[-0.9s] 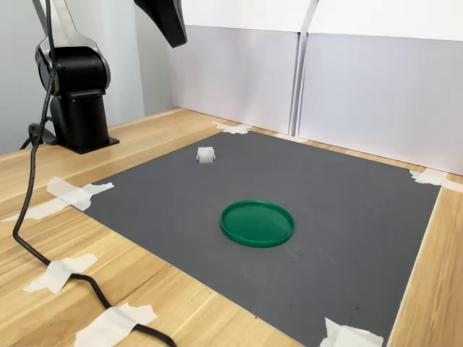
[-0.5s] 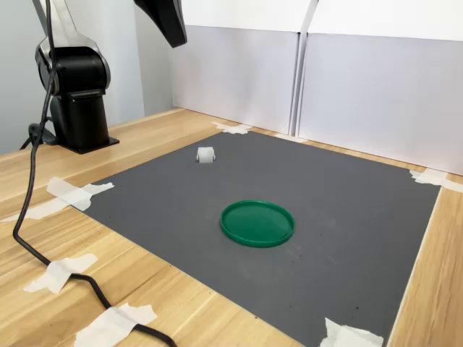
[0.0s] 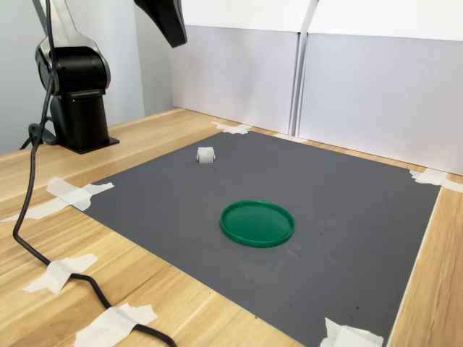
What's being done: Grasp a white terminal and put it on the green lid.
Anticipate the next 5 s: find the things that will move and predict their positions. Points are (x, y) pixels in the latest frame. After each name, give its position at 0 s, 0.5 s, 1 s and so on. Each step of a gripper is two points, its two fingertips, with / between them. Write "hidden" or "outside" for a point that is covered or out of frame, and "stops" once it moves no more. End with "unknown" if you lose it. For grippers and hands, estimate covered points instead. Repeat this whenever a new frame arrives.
gripper: (180, 47)/(180, 47) (180, 47)/(180, 47) (184, 45)/(184, 45) (182, 60)/(182, 60) (176, 82)/(177, 83) (200, 89)/(216, 96) (211, 96)/(221, 106) (203, 123)/(211, 135) (204, 140)/(211, 154) (202, 147)/(208, 162) (203, 153)/(205, 158)

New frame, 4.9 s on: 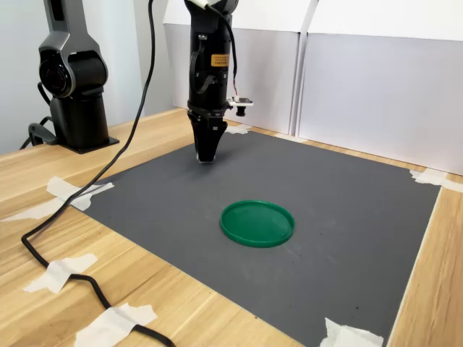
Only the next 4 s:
white terminal block: (205, 155) (216, 163) (227, 172) (238, 180) (234, 194) (231, 208) (229, 213) stops
gripper: (202, 152)/(206, 160) (225, 130)/(226, 132) (248, 126)/(248, 129) (236, 178)/(235, 182) (246, 196)/(245, 201) (255, 187)/(255, 207) (253, 135)/(251, 140) (210, 95)/(208, 94) (187, 34)/(187, 34)

